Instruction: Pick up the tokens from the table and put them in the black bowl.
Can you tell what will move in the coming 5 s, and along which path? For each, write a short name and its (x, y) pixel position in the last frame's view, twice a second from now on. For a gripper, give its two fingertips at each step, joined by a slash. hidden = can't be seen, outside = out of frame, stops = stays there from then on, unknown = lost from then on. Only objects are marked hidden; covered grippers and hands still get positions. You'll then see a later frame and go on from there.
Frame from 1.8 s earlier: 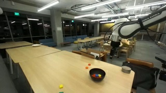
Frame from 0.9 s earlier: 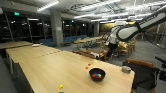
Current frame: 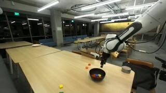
black bowl: (97, 75) (97, 75) (97, 75) (96, 76) (95, 78) (94, 80) stops
gripper: (104, 64)/(102, 67) (101, 66)/(99, 69) (100, 70)/(98, 73) (96, 72)/(95, 75) (92, 74)/(91, 77) (87, 77)/(87, 80) (86, 72)/(85, 75) (89, 61)/(88, 64) (93, 60)/(91, 63) (90, 63)/(88, 65) (89, 64)/(87, 67)

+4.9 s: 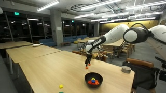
orange round token: (87, 68) (87, 68) (87, 68) (87, 68) (87, 67) (87, 67) (88, 68) (91, 71) (94, 73) (98, 80) (98, 81)
gripper: (89, 64)/(87, 66) (89, 65)/(86, 68) (88, 66)/(86, 68) (88, 66)/(86, 69) (88, 67)/(86, 69) (87, 67)/(86, 68) (88, 66)/(86, 67) (88, 68)/(87, 70) (93, 74)/(94, 75) (96, 74)/(96, 76) (94, 68)/(94, 70)

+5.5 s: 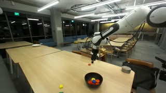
gripper: (95, 61)/(93, 63) (96, 61)/(92, 63) (94, 60)/(90, 63) (93, 61)/(89, 63) (92, 62)/(88, 64) (92, 63)/(88, 65) (92, 63)/(88, 65) (92, 64)/(88, 66) (91, 65)/(89, 65) (91, 65)/(89, 65) (90, 63)/(88, 64)

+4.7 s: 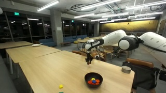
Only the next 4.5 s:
orange round token: (89, 63) (89, 64) (91, 68) (95, 74) (97, 78) (97, 80) stops
gripper: (90, 64)/(88, 65) (90, 63)/(89, 64) (92, 69)/(91, 70) (96, 73)/(97, 74) (98, 77)/(99, 78) (98, 74)/(99, 76) (105, 69)/(104, 73) (113, 64)/(111, 69) (124, 58)/(122, 63) (127, 59)/(126, 63)

